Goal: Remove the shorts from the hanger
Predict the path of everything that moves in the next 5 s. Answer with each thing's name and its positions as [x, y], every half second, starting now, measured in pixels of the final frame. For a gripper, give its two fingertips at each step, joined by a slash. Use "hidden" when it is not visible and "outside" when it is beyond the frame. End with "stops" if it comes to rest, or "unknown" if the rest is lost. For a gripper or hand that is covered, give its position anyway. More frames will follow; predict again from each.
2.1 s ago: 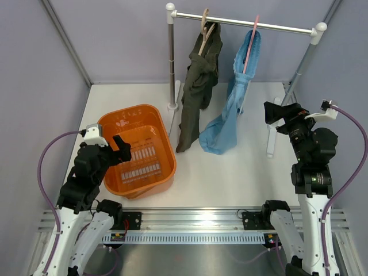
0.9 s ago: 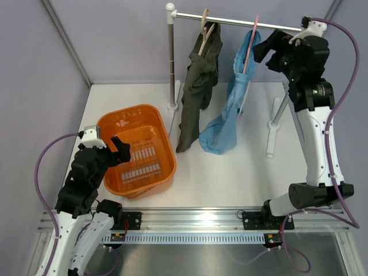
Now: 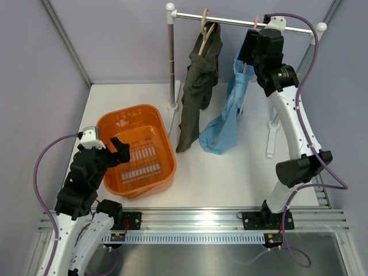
light blue shorts: [231, 102] [232, 101] [232, 101] [237, 104] [243, 109] [248, 127] [252, 153] [252, 160] [253, 159] stops
pink hanger: [249, 53] [251, 53] [251, 53] [255, 57] [260, 65] [263, 88] [267, 121] [265, 126] [264, 124] [263, 122] [263, 120]
robot's left gripper: [107, 148]/[128, 144] [107, 148]/[128, 144] [107, 148]/[128, 144] [108, 148]/[129, 144] [116, 128]/[137, 127] [150, 103]/[169, 106] [210, 108]/[229, 115] [230, 108]/[250, 116] [236, 112]/[247, 116] [233, 93]/[234, 93] [235, 94]/[235, 94]
robot's right gripper: [243, 49]/[259, 53] [248, 46]/[252, 47] [250, 45]/[250, 45] [252, 51]/[253, 51] [257, 55]/[258, 55] [261, 77]/[261, 77] [262, 113]/[263, 113] [261, 118]/[262, 118] [261, 117]/[261, 117] [261, 115]/[262, 115] [264, 117]/[265, 117]

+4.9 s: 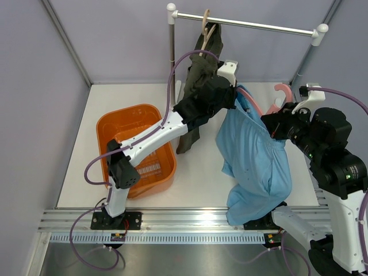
light blue shorts: [255, 159] [256, 159] [255, 160] [254, 161] [250, 168] [221, 165] [188, 128] [151, 112] [144, 137] [142, 147] [142, 152]
pink hanger: [263, 120] [264, 120] [264, 115] [264, 107] [264, 95] [263, 91] [264, 88] [265, 88] [266, 90] [265, 83] [262, 72]
robot's left gripper: [234, 93]/[235, 93] [233, 93]/[233, 93] [230, 93]/[230, 93] [230, 104]/[231, 104] [236, 127]/[236, 127] [213, 146]/[214, 147] [185, 86]/[186, 87] [81, 9]/[82, 9] [137, 84]/[137, 84] [135, 119]/[136, 119] [129, 132]/[150, 131]
robot's right gripper: [264, 117]/[265, 117] [266, 117]/[267, 117] [268, 116]/[268, 116] [268, 108]/[269, 108] [270, 88]/[271, 88] [266, 71]/[266, 71] [269, 68]/[269, 68] [270, 69]/[270, 69] [272, 72]/[272, 72] [269, 71]/[269, 71] [263, 60]/[264, 60]

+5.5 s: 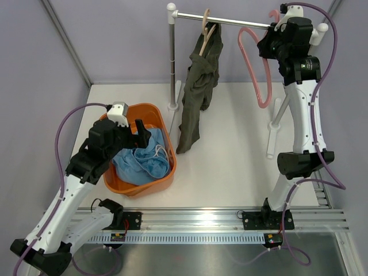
pink hanger: [260, 59] [258, 62] [261, 63] [263, 64] [265, 64] stops
olive green shorts: [200, 84] [200, 84] [200, 84] [200, 84] [200, 84] [200, 84] [200, 83] [202, 82] [205, 82] [208, 86] [213, 89]
beige hanger: [204, 46] [204, 46] [204, 46] [204, 46] [204, 46] [204, 46] [204, 45] [206, 45] [208, 45] [213, 46] [218, 48]
robot's right gripper: [260, 45]/[261, 45] [259, 48]/[259, 48] [254, 50]/[267, 52] [264, 43]/[288, 47] [218, 43]/[239, 42] [204, 42]/[224, 43] [200, 41]/[218, 43] [205, 39]/[210, 40] [208, 40]/[209, 40] [211, 42]/[213, 42] [218, 39]/[219, 39]

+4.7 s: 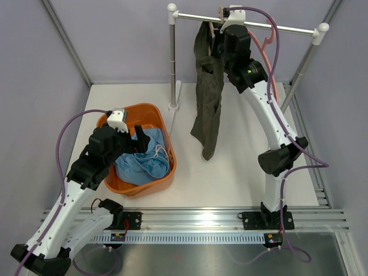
olive green shorts: [209, 87] [216, 92] [224, 110] [230, 130] [232, 141] [233, 143] [235, 145] [236, 146] [232, 146] [229, 145] [221, 152]
beige hanger: [214, 47] [221, 51] [226, 71] [227, 93] [225, 104] [225, 105] [227, 105] [229, 104] [226, 95] [223, 85] [221, 72]
robot's left gripper: [129, 136]/[149, 138] [129, 131]/[149, 133] [143, 106]/[164, 108] [177, 85]/[198, 89] [193, 85]/[213, 88] [198, 81]/[198, 81] [192, 71]/[192, 71] [197, 74]/[197, 74] [202, 78]/[203, 78] [199, 96]/[199, 96] [203, 154]/[203, 154]
robot's right gripper: [214, 40]/[216, 40] [220, 45]/[222, 45] [226, 61]/[228, 61] [230, 88]/[232, 87] [227, 93]/[229, 93] [228, 96]/[229, 95] [230, 99]/[232, 98] [232, 100]/[234, 100] [232, 98]/[234, 97] [233, 88]/[234, 88] [219, 60]/[221, 60]

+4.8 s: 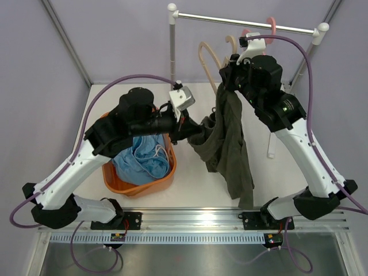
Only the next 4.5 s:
olive green shorts: [226, 145] [210, 162] [179, 144] [128, 90] [135, 128] [140, 141] [141, 144] stops
beige hanger: [221, 78] [222, 66] [227, 74] [238, 81] [238, 85] [236, 79] [235, 68] [233, 58] [230, 58] [236, 58]
robot's left gripper: [202, 131]/[202, 131] [200, 189]/[200, 189] [174, 83]/[174, 83] [92, 38]/[92, 38] [130, 90]/[130, 90] [126, 136]/[139, 131] [128, 134]/[144, 130] stops
robot's right gripper: [222, 70]/[223, 70] [221, 45]/[223, 45] [225, 59]/[227, 59] [239, 64]/[240, 64] [237, 70]/[239, 69] [233, 69]/[235, 69] [245, 40]/[247, 40] [232, 44]/[233, 44] [228, 45]/[230, 45] [225, 47]/[246, 48]

